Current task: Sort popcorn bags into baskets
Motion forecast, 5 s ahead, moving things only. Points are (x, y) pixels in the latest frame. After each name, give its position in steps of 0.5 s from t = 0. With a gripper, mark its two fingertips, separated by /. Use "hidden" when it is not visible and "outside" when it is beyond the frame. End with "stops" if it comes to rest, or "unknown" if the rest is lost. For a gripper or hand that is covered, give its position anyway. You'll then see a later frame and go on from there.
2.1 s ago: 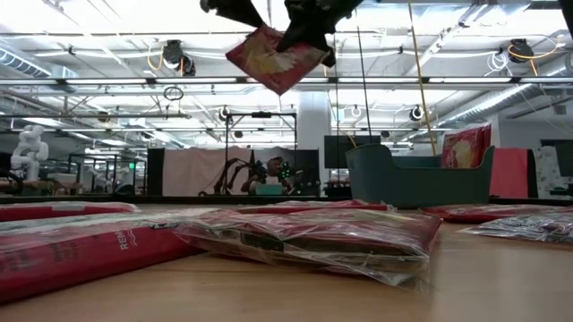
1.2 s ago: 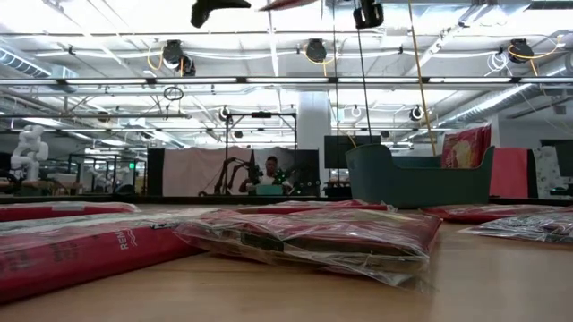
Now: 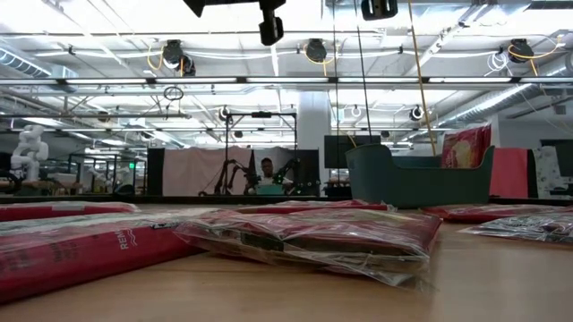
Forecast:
red popcorn bag: hidden hidden hidden hidden hidden hidden hidden (346, 0) (391, 57) (419, 99) (430, 121)
robot's left gripper: outside outside outside outside outside outside outside (274, 35)/(280, 6) (274, 40)/(280, 14) stops
robot's right gripper: outside outside outside outside outside outside outside outside (400, 48)/(401, 48) (415, 90)/(416, 90) (429, 121)/(430, 121)

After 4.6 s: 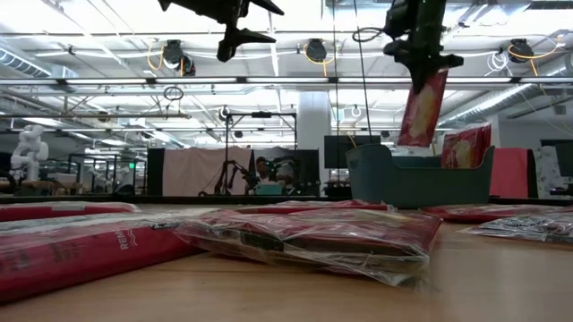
red popcorn bag: (424, 106) (431, 124) (439, 142) (446, 155) (453, 161) (454, 163) stops
robot's left gripper: (275, 41)/(283, 15) (276, 41)/(283, 15) (276, 41)/(283, 15) (276, 41)/(283, 15) (276, 41)/(283, 15) (276, 41)/(283, 15) (276, 41)/(283, 15) (276, 41)/(283, 15) (263, 59)/(272, 35) (249, 75)/(260, 53) (256, 61)/(270, 36)
robot's right gripper: (419, 96)/(420, 96) (430, 126)/(431, 126) (438, 136)/(439, 136) (439, 136)/(440, 136) (448, 147)/(451, 147) (445, 145)/(452, 144) (449, 142)/(458, 137) (443, 122)/(452, 118) (427, 73)/(440, 78) (459, 85)/(476, 92) (505, 163)/(526, 170)

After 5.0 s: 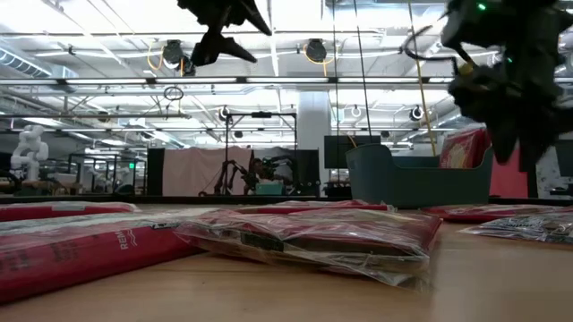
red popcorn bag: (491, 213) (486, 213) (464, 203) (419, 157) (407, 68) (396, 16) (389, 1) (389, 2) hidden hidden hidden
robot's left gripper: (256, 61)/(270, 36) (256, 37)/(272, 4) (265, 31)/outside (258, 69)/(280, 44) (292, 46)/(311, 12) (323, 25)/outside (363, 18)/outside outside outside outside outside
robot's right gripper: (505, 163)/(526, 170) (511, 220)/(544, 233) (483, 212)/(484, 212) (413, 141)/(413, 141) (404, 64)/(404, 64) outside outside outside/(381, 6) outside outside outside

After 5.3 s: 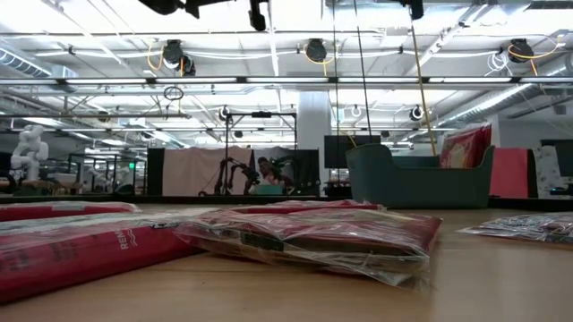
red popcorn bag: hidden hidden hidden (322, 0) (328, 0) (346, 14) (373, 40) (407, 79) (426, 122) (435, 145) (440, 154)
robot's left gripper: outside outside outside outside (285, 25)/outside (287, 20)/outside (290, 23)/outside stops
robot's right gripper: outside outside outside outside outside outside (376, 31)/(377, 31) (408, 68)/(409, 68) (420, 110)/(421, 110) (431, 133)/(432, 133) (435, 135)/(436, 135)

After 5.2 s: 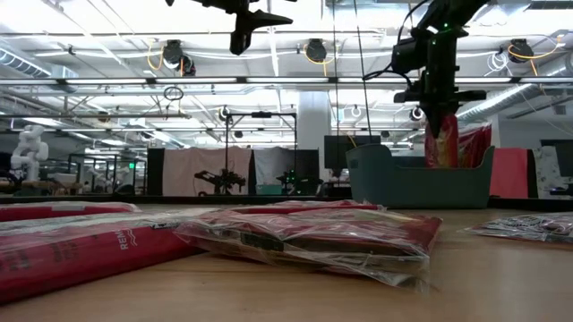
red popcorn bag: (441, 156) (441, 157) (441, 157) (451, 162) (456, 163) stops
robot's left gripper: (292, 21)/(295, 0) (292, 21)/(295, 0) (292, 21)/(295, 0) (292, 21)/(295, 0) (292, 21)/(295, 0) (291, 23)/(295, 2) (291, 23)/(295, 2) (288, 30)/(292, 11) (258, 70)/(264, 55) (251, 65)/(259, 47) (256, 29)/(268, 4)
robot's right gripper: (438, 137)/(439, 137) (437, 140)/(440, 139) (438, 139)/(441, 139) (451, 152)/(454, 151) (452, 145)/(456, 144) (447, 146)/(462, 143) (436, 118)/(455, 117) (415, 54)/(431, 64) (406, 21)/(420, 40) outside/(440, 25) (545, 50)/(544, 81)

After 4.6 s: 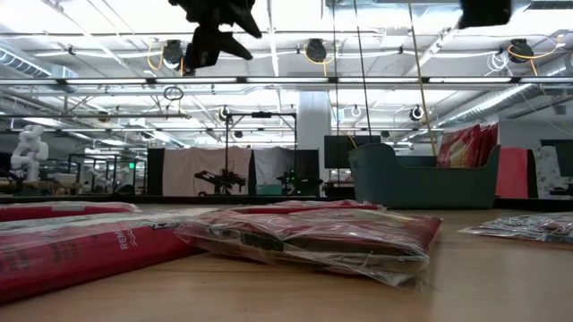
red popcorn bag: (537, 228) (537, 228) (537, 228) (535, 219) (530, 195) (472, 179) (449, 171) (433, 157) (431, 96) (330, 22) (285, 9)
robot's left gripper: (250, 59)/(258, 39) (264, 18)/outside (262, 21)/outside (261, 26)/(273, 2) (261, 31)/(273, 10) (300, 33)/(314, 8) (360, 119)/(394, 71) (407, 134)/(426, 102) (415, 68)/(418, 62) outside outside
robot's right gripper: outside/(461, 28) (571, 67)/(571, 100) outside outside (546, 184)/(546, 184) (439, 110)/(439, 110) (428, 107)/(428, 107) (422, 95)/(422, 95) (397, 32)/(396, 39) outside/(392, 3) (388, 2)/(384, 18)

